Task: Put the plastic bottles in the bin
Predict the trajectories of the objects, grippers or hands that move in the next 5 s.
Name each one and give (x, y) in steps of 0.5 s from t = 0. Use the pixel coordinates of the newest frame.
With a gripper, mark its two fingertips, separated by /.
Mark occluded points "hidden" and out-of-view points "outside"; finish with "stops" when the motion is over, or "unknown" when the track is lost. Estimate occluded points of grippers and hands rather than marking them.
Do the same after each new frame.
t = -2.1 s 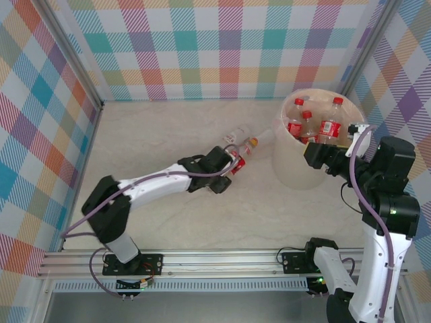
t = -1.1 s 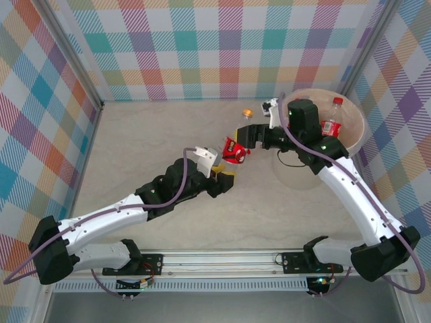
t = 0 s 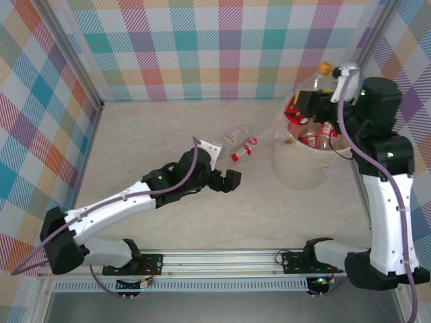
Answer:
yellow-capped bottle with red label: (300, 105) (338, 102) (321, 120) (315, 130) (317, 133) (318, 137) stops
frosted bottle with red cap: (255, 144) (255, 144) (255, 144) (255, 144) (255, 144) (255, 144) (256, 144) (256, 143) (254, 142) (243, 136) (223, 140)
robot's left gripper: (216, 166)/(238, 175) (217, 174)/(240, 182) (218, 173)/(241, 182) (219, 175)/(242, 184) (225, 169)/(247, 179) (231, 154)/(250, 165) (245, 141)/(258, 151) (245, 145)/(257, 153) (247, 151)/(254, 155) (239, 142)/(247, 145) (215, 155)/(223, 157)
robot's right gripper: (301, 92)/(317, 92) (338, 83)/(356, 85) (317, 105)/(332, 107) (312, 116)/(326, 118) (314, 111)/(337, 114) (314, 124)/(337, 126) (301, 144)/(319, 146) (301, 146)/(320, 148) (302, 149)/(321, 150) (299, 145)/(316, 146) (253, 142)/(266, 140)

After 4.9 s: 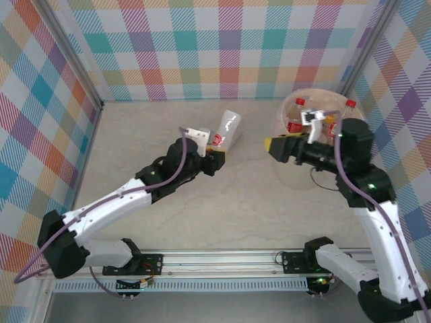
frosted bottle with red cap: (222, 137) (228, 152) (236, 153) (242, 155) (256, 136) (288, 93) (295, 107) (302, 120) (300, 122) (298, 126) (298, 126)
robot's left gripper: (216, 151)/(224, 153) (222, 165)/(229, 168) (233, 168)/(240, 171) (237, 168)/(244, 171) (232, 168)/(248, 174) (214, 169)/(235, 171) (209, 170)/(231, 173) (208, 171)/(230, 175) (215, 165)/(237, 169) (216, 146)/(238, 150) (211, 135)/(232, 140)
robot's right gripper: (266, 140)/(279, 137) (244, 143)/(258, 144) (241, 137)/(252, 139) (243, 138)/(253, 141) (250, 128)/(259, 128) (291, 70)/(306, 68) (315, 74)/(328, 73) (300, 102)/(311, 102) (294, 116)/(309, 116) (302, 100)/(324, 99) (294, 104)/(314, 102)

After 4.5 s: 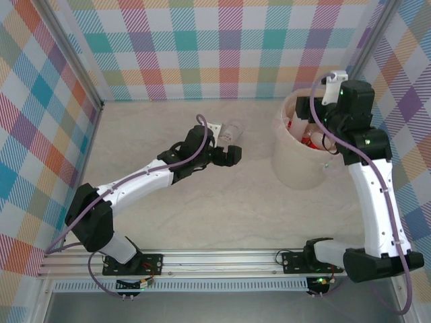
clear bottle with white label: (228, 138) (227, 138) (227, 137) (227, 137) (220, 130) (223, 131) (232, 137) (233, 137) (236, 124) (301, 95) (332, 95)
robot's left gripper: (216, 146)/(238, 150) (211, 135)/(232, 140) (211, 142)/(230, 148) (214, 149)/(225, 154) (210, 152)/(220, 156) (216, 154)/(225, 159) (226, 155)/(235, 161) (227, 154)/(237, 161) (221, 149)/(240, 160) (205, 163)/(227, 169) (207, 166)/(229, 171)
robot's right gripper: (302, 99)/(324, 98) (294, 104)/(314, 102) (295, 128)/(316, 127) (299, 139)/(321, 137) (294, 136)/(314, 135) (267, 122)/(284, 121) (241, 118)/(257, 121) (234, 122)/(246, 123) (236, 116)/(247, 117) (320, 57)/(338, 59) (341, 84)/(359, 86)

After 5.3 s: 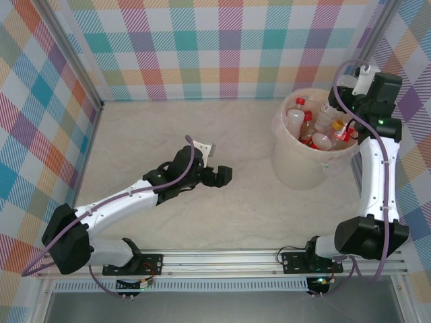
yellow-capped bottle with red label: (325, 141) (317, 141) (309, 141) (304, 142) (304, 142) (304, 143) (277, 142) (232, 140) (220, 144) stops
frosted bottle with red cap: (294, 125) (292, 127) (290, 130) (288, 131) (288, 132) (288, 132) (262, 131) (218, 129) (205, 135) stops
clear bottle with white label: (332, 108) (329, 110) (327, 113) (324, 114) (320, 112) (317, 110) (290, 108) (246, 106) (230, 110) stops
white bin with plastic liner: (315, 138) (314, 138) (314, 138) (313, 139) (313, 139) (313, 139) (287, 137) (244, 135) (231, 138) stops
robot's left gripper: (208, 166)/(230, 171) (209, 166)/(230, 171) (207, 165)/(229, 170) (205, 163)/(227, 168) (202, 160)/(225, 165) (202, 162)/(224, 167) (198, 161)/(221, 166) (143, 167)/(168, 163) (119, 174)/(144, 165) (128, 168)/(151, 162) (132, 162)/(154, 158)
robot's right gripper: (334, 91)/(350, 93) (323, 106)/(338, 107) (322, 107)/(341, 109) (323, 101)/(343, 104) (317, 108)/(337, 112) (354, 104)/(379, 116) (326, 116)/(344, 129) (262, 129)/(278, 134) (300, 119)/(324, 124) (301, 162)/(323, 169) (290, 155)/(312, 158)

